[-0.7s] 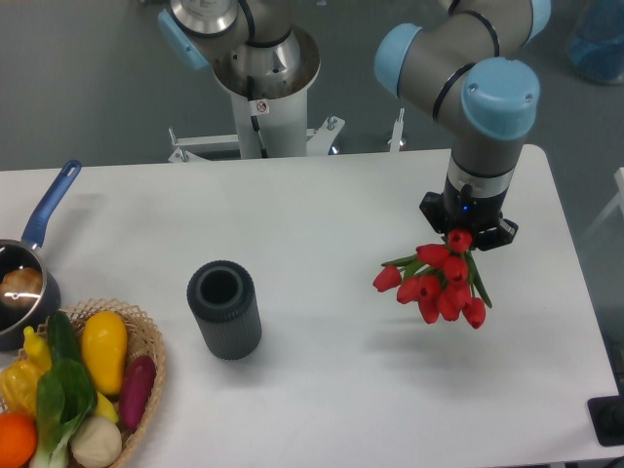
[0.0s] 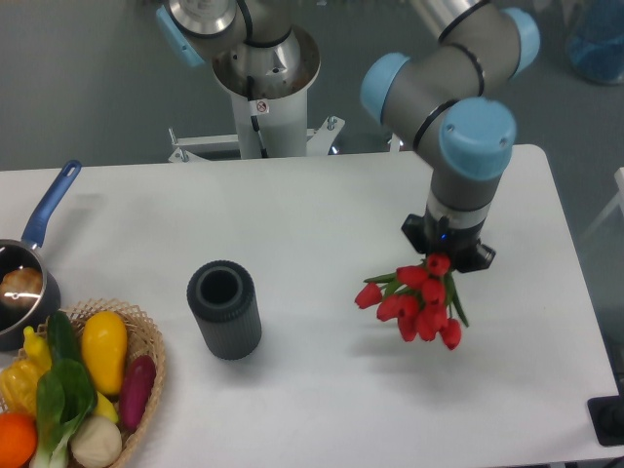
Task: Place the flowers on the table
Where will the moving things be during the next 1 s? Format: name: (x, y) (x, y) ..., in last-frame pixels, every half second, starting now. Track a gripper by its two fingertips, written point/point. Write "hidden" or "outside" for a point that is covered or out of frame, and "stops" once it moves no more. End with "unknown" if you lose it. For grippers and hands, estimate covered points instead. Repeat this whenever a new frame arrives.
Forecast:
bunch of red tulips: (417, 299) (404, 332) (402, 340)
gripper: (439, 268)/(439, 268) (452, 292)/(400, 266) (460, 295)/(407, 270)

